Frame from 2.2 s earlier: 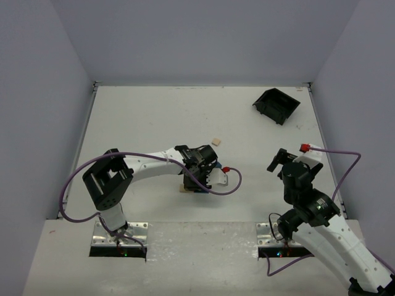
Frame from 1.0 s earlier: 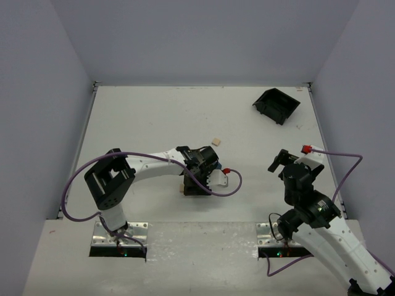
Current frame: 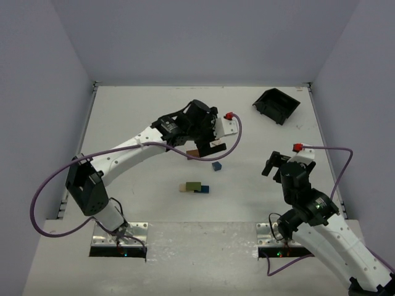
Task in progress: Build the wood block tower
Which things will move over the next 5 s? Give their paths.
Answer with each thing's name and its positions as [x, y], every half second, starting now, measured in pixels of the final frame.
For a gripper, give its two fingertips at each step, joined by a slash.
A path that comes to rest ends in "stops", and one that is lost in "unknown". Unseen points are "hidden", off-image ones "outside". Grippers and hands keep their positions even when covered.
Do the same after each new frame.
brown wooden block: [193, 154] [193, 154] [193, 154] hidden [195, 152] [201, 144] [201, 142] [202, 144] [202, 145] [201, 144] [212, 136]
robot's left gripper: [212, 125]/[215, 148] [198, 134]/[199, 155] [193, 146]/[194, 165] [193, 153]/[193, 159] [196, 149]/[197, 154] [199, 143]/[202, 147] [200, 141]/[202, 146] [201, 143]/[203, 148] [200, 144]/[202, 149] [199, 142]/[202, 147] [201, 132]/[209, 153]
robot's right gripper: [268, 160]/[290, 167] [266, 161]/[287, 168] [269, 161]/[291, 169] [269, 162]/[291, 170] [250, 163]/[271, 165] [218, 151]/[235, 150] [201, 142]/[216, 142] [202, 141]/[210, 142] [201, 138]/[207, 139] [201, 141]/[206, 142] [203, 141]/[207, 141]

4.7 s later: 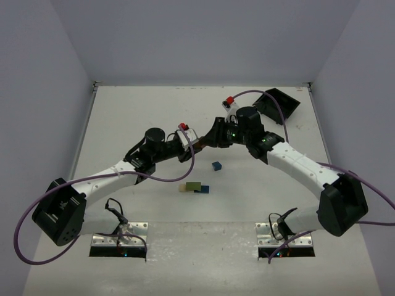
brown wooden block: [201, 143] [217, 133] [224, 144] [201, 169] [194, 174] [195, 181] stops
robot's left gripper: [200, 142]/[202, 147] [207, 111]/[215, 136] [201, 82]/[222, 90] [170, 125]/[191, 124] [152, 136]/[172, 132] [152, 135]/[172, 130] [152, 134]/[171, 129] stops
robot's right gripper: [201, 141]/[204, 141] [218, 131]/[223, 131] [234, 142]/[239, 139] [202, 169]/[204, 163] [193, 174]/[195, 169] [192, 180]/[194, 175] [195, 181]/[196, 176] stops

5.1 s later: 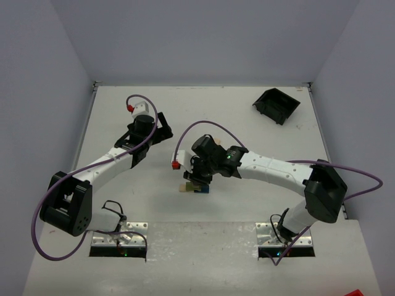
robot's right gripper: [194, 184]/[195, 178] [192, 185]/[193, 179] [193, 185]/[193, 179] [193, 184]/[193, 179] [193, 185]/[193, 179] [193, 185]/[193, 178] [192, 192]/[194, 171] [192, 187]/[193, 164] [206, 151]/[222, 136] [209, 144]/[224, 133] [210, 146]/[220, 137]

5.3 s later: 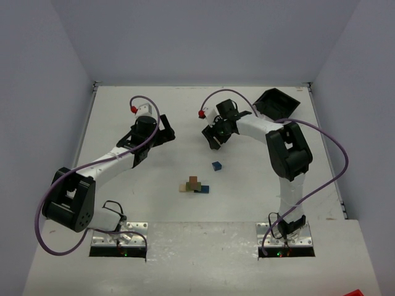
small tan wooden cube: [216, 142] hidden hidden [191, 153] [193, 174] [193, 178] stops
robot's right gripper: [211, 147]/[219, 139] [213, 148]/[219, 142] [214, 146]/[217, 143] [195, 146]/[197, 141] [195, 176]/[196, 171] [194, 180]/[195, 175] stops

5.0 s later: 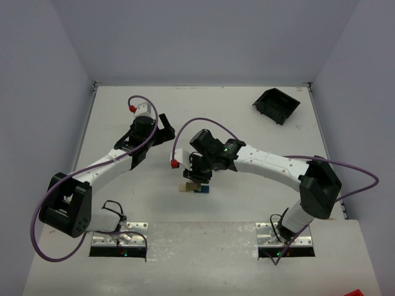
small blue roof block: [217, 166] [217, 166] [217, 166] [217, 166] hidden hidden hidden hidden [247, 180] [238, 175] [235, 173]
robot's left gripper: [154, 134]/[173, 130] [154, 134]/[173, 130] [154, 134]/[173, 130] [154, 134]/[173, 130] [154, 134]/[174, 130] [155, 134]/[174, 130] [155, 134]/[174, 130] [138, 129]/[158, 121] [121, 140]/[140, 127] stops
robot's right gripper: [194, 183]/[195, 176] [194, 184]/[194, 175] [193, 186]/[196, 164] [212, 162]/[232, 151] [218, 178]/[236, 172] [209, 171]/[223, 166] [215, 165]/[220, 164] [236, 171]/[241, 168] [245, 184]/[249, 180] [234, 177]/[242, 170] [223, 172]/[239, 161]

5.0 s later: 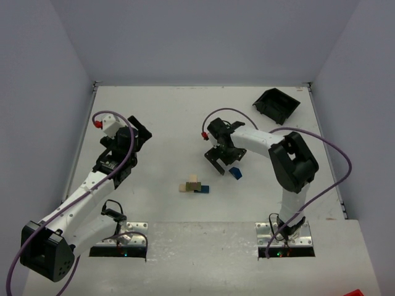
robot's left gripper: [123, 139]/[142, 127] [126, 138]/[145, 127] [128, 138]/[147, 127] [131, 137]/[150, 127] [132, 137]/[151, 127] stops
robot's right gripper: [223, 173]/[239, 161] [229, 178]/[246, 170] [232, 173]/[238, 170] [233, 171]/[237, 169] [195, 150]/[197, 145] [190, 175]/[190, 169] [191, 177]/[191, 171] stops

